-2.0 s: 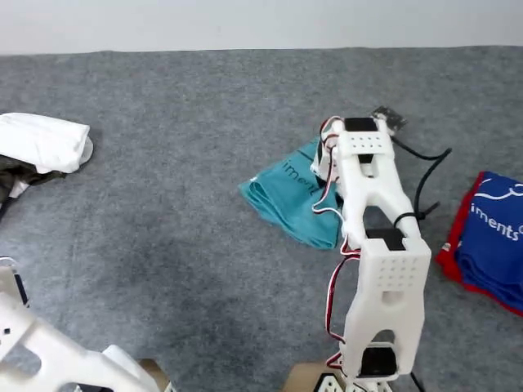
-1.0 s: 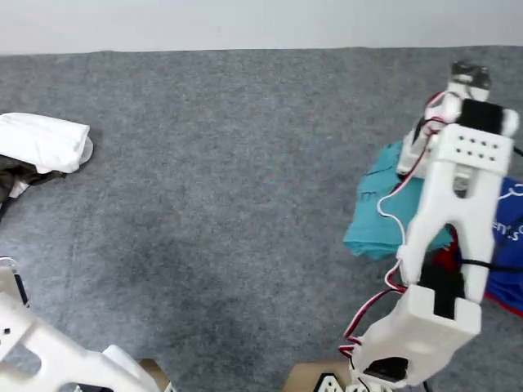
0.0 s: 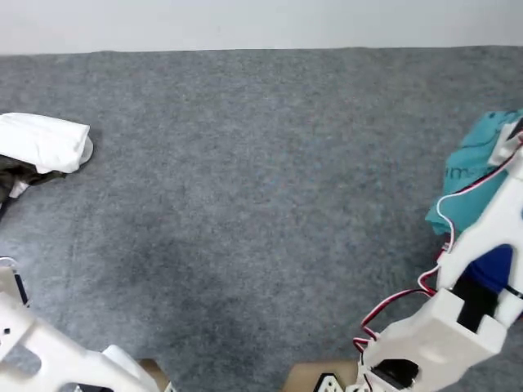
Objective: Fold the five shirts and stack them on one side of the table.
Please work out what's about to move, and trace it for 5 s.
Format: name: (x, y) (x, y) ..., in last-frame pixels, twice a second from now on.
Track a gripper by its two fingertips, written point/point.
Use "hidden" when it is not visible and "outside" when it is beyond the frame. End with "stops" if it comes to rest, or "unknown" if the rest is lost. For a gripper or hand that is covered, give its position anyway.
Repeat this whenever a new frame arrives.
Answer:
teal printed shirt: (485, 176) (494, 201) (498, 215) (502, 230) (503, 234) (503, 235) (502, 238) (502, 238) (502, 238) (500, 238) (497, 239)
right gripper: (513, 129)/(520, 130) outside outside outside outside outside (501, 197)/(521, 200) (509, 201)/(521, 206) (510, 199)/(521, 204) (502, 206)/(514, 209) (485, 225)/(501, 223)

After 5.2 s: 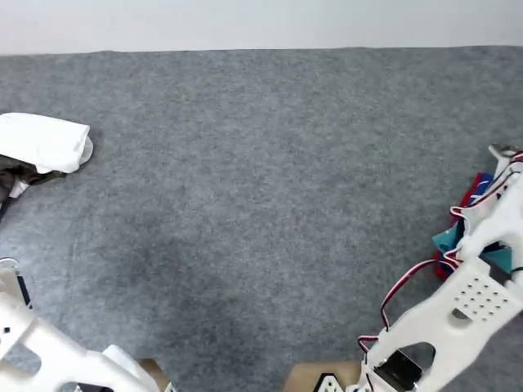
white printed shirt: (43, 143) (43, 143) (43, 143) (43, 143) (43, 143) (42, 142) (41, 140) (40, 138) (84, 138) (152, 133) (204, 122)
dark olive shirt: (13, 178) (13, 178) (13, 178) (13, 178) (13, 178) (13, 178) (13, 178) (13, 178) (24, 183) (44, 192) (55, 197)
left gripper: outside outside outside outside outside (36, 178)/(65, 183) (44, 162)/(65, 167) (52, 147)/(64, 150) (84, 114)/(92, 116) (132, 59)/(140, 62) (163, 16)/(179, 18)
right gripper: (479, 233)/(496, 229) outside outside outside outside (473, 196)/(496, 190) (466, 195)/(489, 189) (459, 195)/(482, 188) stops

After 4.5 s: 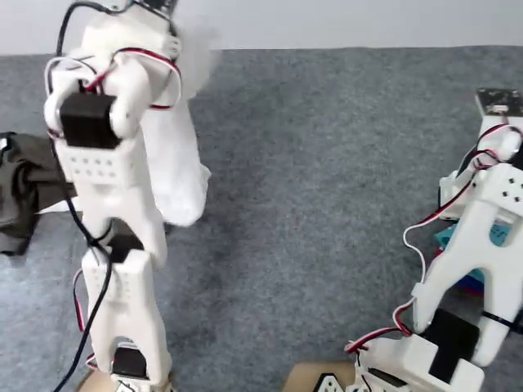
white printed shirt: (155, 131) (207, 121) (181, 151) (141, 196) (126, 218) stops
dark olive shirt: (46, 193) (56, 197) stops
left gripper: (135, 53)/(143, 56) (165, 13)/(182, 15) (115, 24)/(128, 27) (52, 103)/(60, 105) (39, 163)/(50, 167) (68, 179)/(87, 188) (97, 195)/(123, 209) (134, 240)/(161, 257) (161, 280)/(184, 299) (166, 293)/(186, 310) (168, 299)/(180, 309)
right gripper: (456, 194)/(480, 188) (456, 194)/(480, 188) (432, 189)/(455, 181) (401, 185)/(424, 175) (386, 184)/(408, 173) (385, 186)/(408, 174) (385, 187)/(408, 176) (394, 195)/(418, 184) (403, 201)/(427, 190) stops

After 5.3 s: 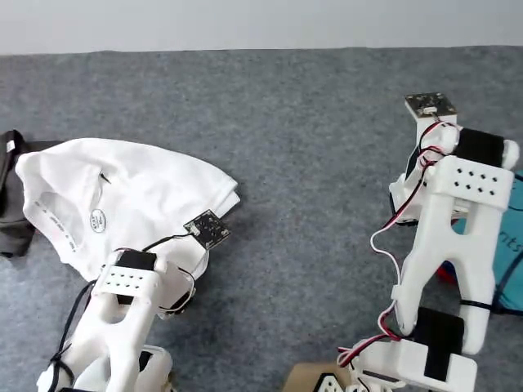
white printed shirt: (126, 218) (125, 215) (118, 208) (116, 212) (119, 219) (121, 224) (121, 225) (121, 225) (121, 225) (120, 221) (116, 211)
left gripper: (169, 301)/(175, 305) (165, 279)/(171, 283) (96, 258)/(103, 261) (78, 269)/(88, 276) (98, 282)/(112, 296) (111, 292)/(130, 315) (117, 298)/(135, 321) (126, 315)/(138, 332) (129, 323)/(137, 336) (122, 311)/(126, 317) (86, 278)/(91, 283)
right gripper: (404, 201)/(427, 190) (405, 199)/(429, 189) (388, 200)/(411, 187) (368, 199)/(390, 183) (363, 199)/(384, 182) (363, 199)/(384, 182) (363, 199)/(384, 182) (363, 199)/(384, 182) (363, 199)/(384, 182) (363, 199)/(384, 182) (348, 201)/(369, 183)

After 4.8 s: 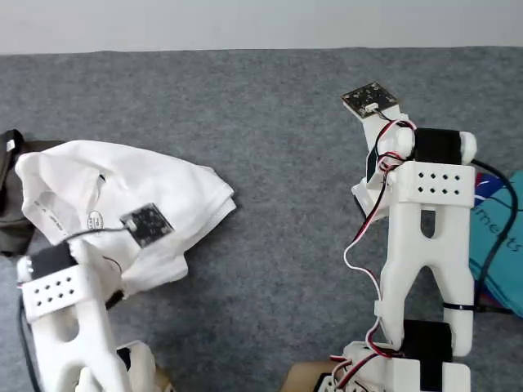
white printed shirt: (119, 215) (111, 205) (101, 225) (90, 245) (88, 249) (90, 249) (101, 245) (113, 247) stops
left gripper: (110, 287)/(115, 293) (49, 265)/(56, 269) (27, 290)/(32, 294) (4, 315)/(8, 320) (0, 320)/(3, 325) stops
right gripper: (363, 199)/(384, 182) (325, 203)/(346, 185) (253, 228)/(267, 205) (180, 253)/(187, 225) (155, 265)/(160, 238) (154, 249)/(157, 239) (201, 205)/(208, 195) (242, 179)/(255, 163) (229, 198)/(243, 178) (194, 247)/(203, 224) (171, 292)/(176, 267)

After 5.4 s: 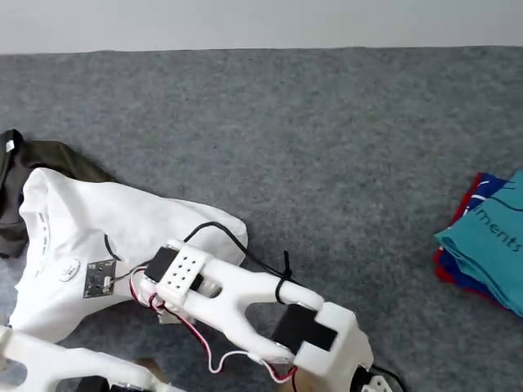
white printed shirt: (114, 249) (114, 249) (113, 250) (117, 249) (119, 249) (119, 249) (119, 249) (120, 249) (121, 248) (132, 235) (149, 216)
left gripper: (2, 322)/(7, 327) (2, 322)/(7, 327) (3, 319)/(8, 324) (8, 308)/(13, 313) (12, 297)/(17, 302) (12, 297)/(17, 302) (12, 297)/(17, 302) (12, 297)/(17, 302) (12, 297)/(17, 302) (12, 274)/(17, 279) (11, 238)/(18, 243)
right gripper: (163, 306)/(165, 283) (162, 301)/(164, 292) (175, 283)/(177, 276) (216, 226)/(221, 218) (219, 224)/(228, 209) (209, 238)/(218, 217) (215, 234)/(224, 215) (221, 227)/(228, 213) (227, 220)/(232, 211) (241, 193)/(246, 187) (257, 159)/(263, 154)

